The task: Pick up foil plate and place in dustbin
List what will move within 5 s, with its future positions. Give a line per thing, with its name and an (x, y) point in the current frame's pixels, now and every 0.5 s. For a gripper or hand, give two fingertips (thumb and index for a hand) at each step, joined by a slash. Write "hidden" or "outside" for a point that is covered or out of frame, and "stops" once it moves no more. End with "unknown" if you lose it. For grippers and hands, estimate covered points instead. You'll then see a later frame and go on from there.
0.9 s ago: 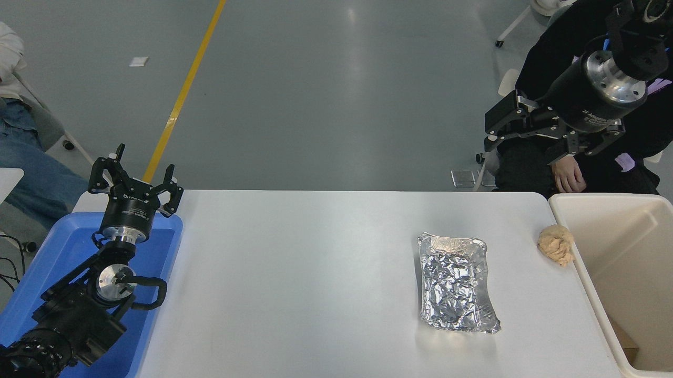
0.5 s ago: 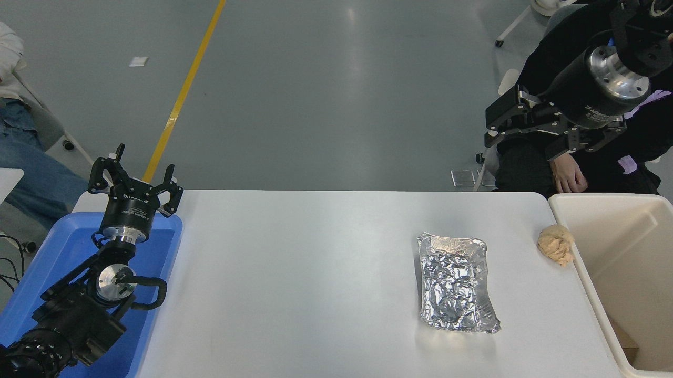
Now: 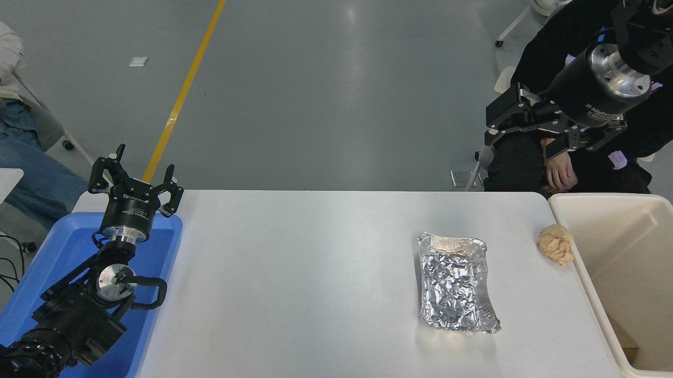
aluminium foil tray: (456, 283) (456, 283) (456, 283) (456, 283) (456, 283) (456, 283) (456, 283) (464, 287) (481, 263) (489, 220) (487, 180)
left hand: (573, 178)/(566, 188) (545, 160)/(539, 172) (526, 147)/(520, 158) (501, 138)/(496, 153) (494, 132)/(487, 147) (463, 135)/(456, 148) (409, 120)/(402, 128) (365, 97)/(361, 108) (301, 90)/(297, 100) (242, 83)/(239, 93) (196, 84)/(193, 95)
right hand: outside (543, 164)/(531, 174) outside (494, 149)/(481, 156) (484, 142)/(470, 147) outside outside outside outside (240, 86)/(230, 94) (192, 88)/(183, 97)
robot's right gripper: (492, 139)/(548, 152) (493, 140)/(549, 153) (493, 163)/(548, 176) (483, 224)/(532, 235) (464, 266)/(507, 269) (465, 286)/(502, 289) (476, 288)/(483, 289) (489, 292)/(489, 292) (511, 279)/(511, 279) (524, 234)/(524, 234) (525, 178)/(525, 178)

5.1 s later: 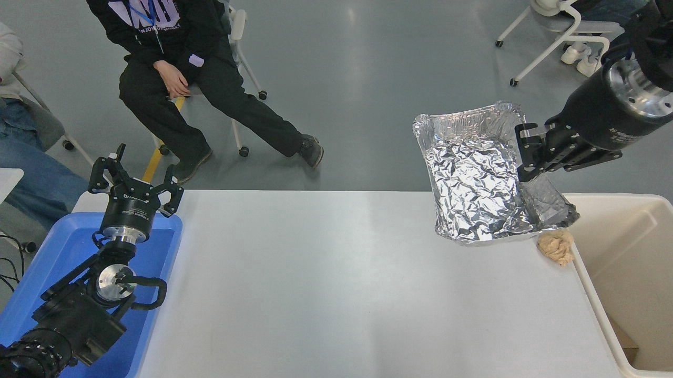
aluminium foil tray: (487, 174) (552, 165) (629, 193) (662, 235) (660, 262) (657, 267) (654, 270) hidden hidden hidden hidden
left hand: (187, 85)/(184, 96) (157, 93)/(154, 105) (151, 97)/(147, 107) (149, 100)/(145, 109) (156, 106)/(152, 115) (168, 112)/(164, 121) (174, 114)/(171, 125) (173, 119)/(170, 130) (172, 124)/(169, 133) stops
right hand: (183, 89)/(173, 98) (154, 99)/(144, 107) (147, 102)/(138, 109) (146, 104)/(137, 111) (153, 109)/(144, 115) (164, 113)/(155, 122) (167, 111)/(161, 124) (166, 111)/(161, 127) (169, 119)/(163, 133) stops
robot's right gripper: (525, 175)/(525, 175) (575, 171)/(575, 171) outside outside outside outside outside outside (620, 228)/(670, 258) (530, 211)/(589, 223) unknown

